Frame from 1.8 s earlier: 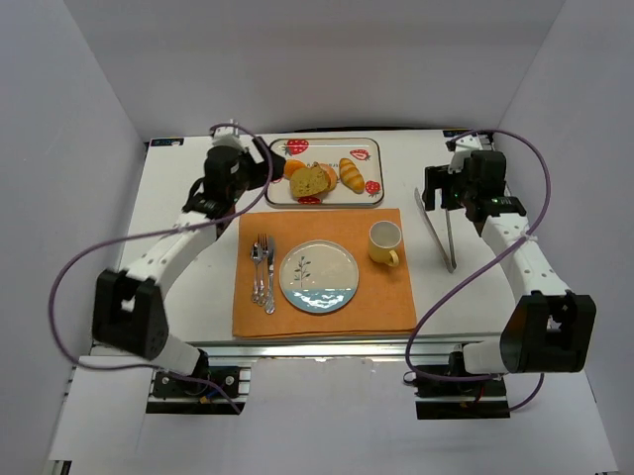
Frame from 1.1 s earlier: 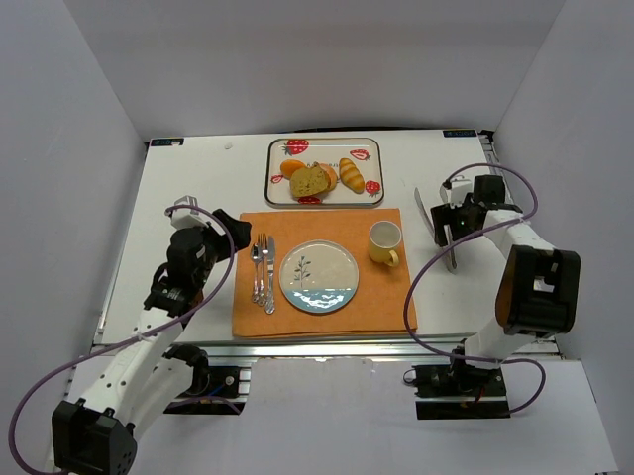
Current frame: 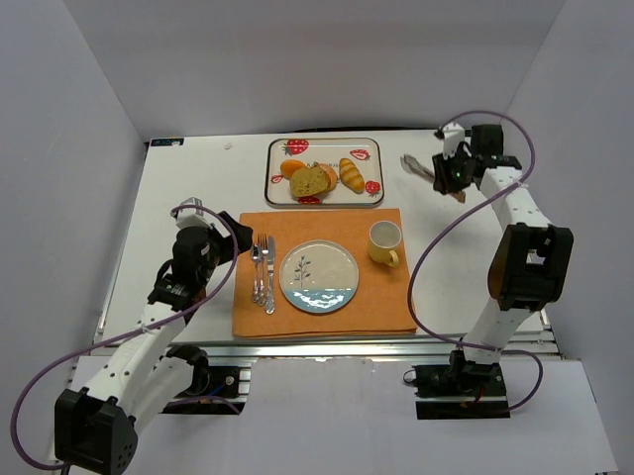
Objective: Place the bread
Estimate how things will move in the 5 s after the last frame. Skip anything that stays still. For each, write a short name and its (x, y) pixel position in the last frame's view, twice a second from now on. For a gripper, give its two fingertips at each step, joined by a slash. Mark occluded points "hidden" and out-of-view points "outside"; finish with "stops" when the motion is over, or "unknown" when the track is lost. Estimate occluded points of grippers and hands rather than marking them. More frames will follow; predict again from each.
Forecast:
metal tongs: (433, 178) (395, 172) (389, 181) (389, 189) (390, 193) (389, 193) (394, 181) (387, 221) (377, 267) stops
striped croissant roll: (352, 175) (352, 175) (352, 175) (352, 175) (352, 175) (350, 175) (350, 154) (324, 200) (307, 259) (310, 274) (313, 277)
robot's right gripper: (434, 188)/(442, 185) (398, 182)/(406, 177) (390, 187)/(400, 182) (393, 198)/(404, 192) (394, 199)/(405, 192) (395, 202)/(401, 198) (399, 186)/(405, 183) (392, 240)/(395, 233) (388, 282)/(389, 274) stops

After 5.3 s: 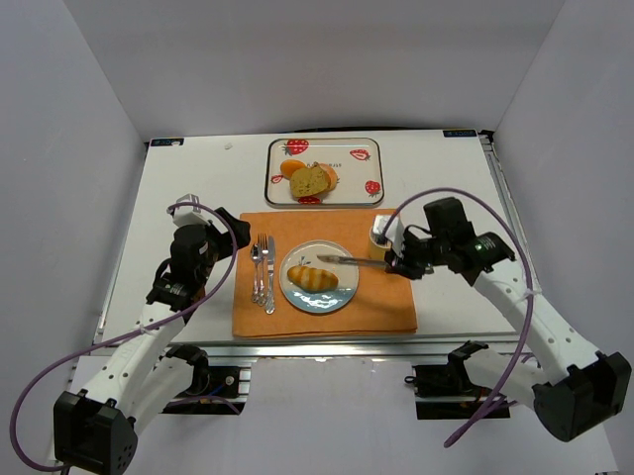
metal tongs: (374, 263) (348, 180) (353, 174) (352, 175) (351, 181) (358, 175) (362, 200) (370, 237) (377, 252) stops
bread slice: (309, 181) (309, 181) (309, 181) (309, 181) (311, 180) (317, 176) (308, 196) (309, 234) (317, 254) (322, 257) (324, 258)
robot's right gripper: (385, 268)/(387, 262) (353, 188)/(358, 184) (357, 182)/(365, 178) (356, 184)/(365, 180) (356, 190)/(359, 188) (366, 180)/(369, 178) (373, 222)/(376, 220) (379, 252)/(382, 249) (385, 261)/(388, 259) (385, 259)/(390, 256) (383, 255)/(390, 251)

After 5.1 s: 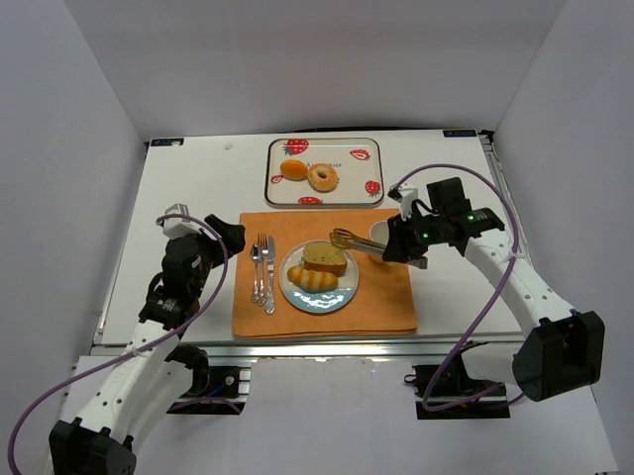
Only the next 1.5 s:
metal tongs: (377, 249) (367, 199) (430, 186) (438, 210)
robot's right gripper: (383, 257)/(390, 252) (375, 206)/(380, 203) (435, 194)/(439, 193) (435, 234)/(458, 232)

